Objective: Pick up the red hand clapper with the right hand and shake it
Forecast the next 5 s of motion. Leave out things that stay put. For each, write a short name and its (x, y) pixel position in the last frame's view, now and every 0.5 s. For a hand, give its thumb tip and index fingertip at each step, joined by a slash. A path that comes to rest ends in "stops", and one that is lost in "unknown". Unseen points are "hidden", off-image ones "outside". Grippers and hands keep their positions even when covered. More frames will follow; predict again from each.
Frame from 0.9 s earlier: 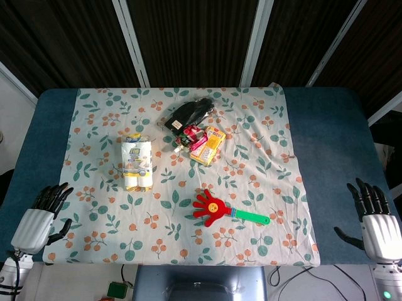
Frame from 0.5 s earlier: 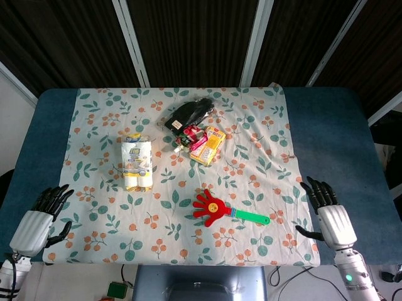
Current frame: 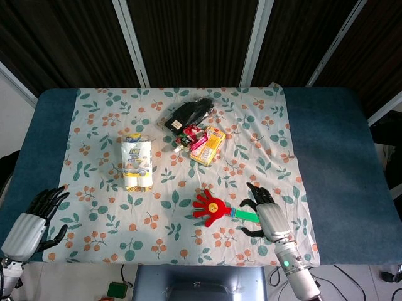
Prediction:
red hand clapper with green handle: (226, 211) (226, 211) (227, 210) (226, 211) (226, 211) (225, 211) (224, 208) (222, 206) (217, 204) (211, 201) (215, 200)
right robot hand: (242, 228)/(240, 206) (237, 222)/(236, 209) (239, 222)/(238, 210) (240, 221)/(239, 210) (239, 220)/(238, 210) (238, 220)/(236, 210) (237, 215)/(237, 206) (234, 213)/(234, 203) (229, 213)/(229, 203) (226, 211)/(226, 200) (232, 210)/(232, 197)

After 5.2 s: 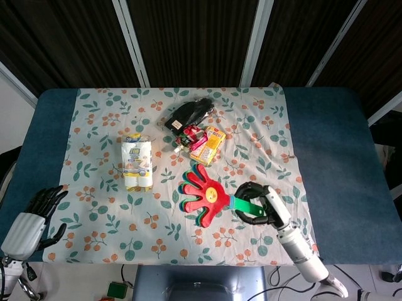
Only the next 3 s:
red hand clapper with green handle: (219, 200) (202, 213) (237, 189) (206, 194) (202, 205) (205, 204) (206, 204)
right robot hand: (237, 211)/(236, 197) (221, 219)/(219, 207) (252, 204)/(254, 189) (224, 203)/(223, 191) (219, 212)/(216, 198) (226, 218)/(218, 182) (275, 216)/(275, 174)

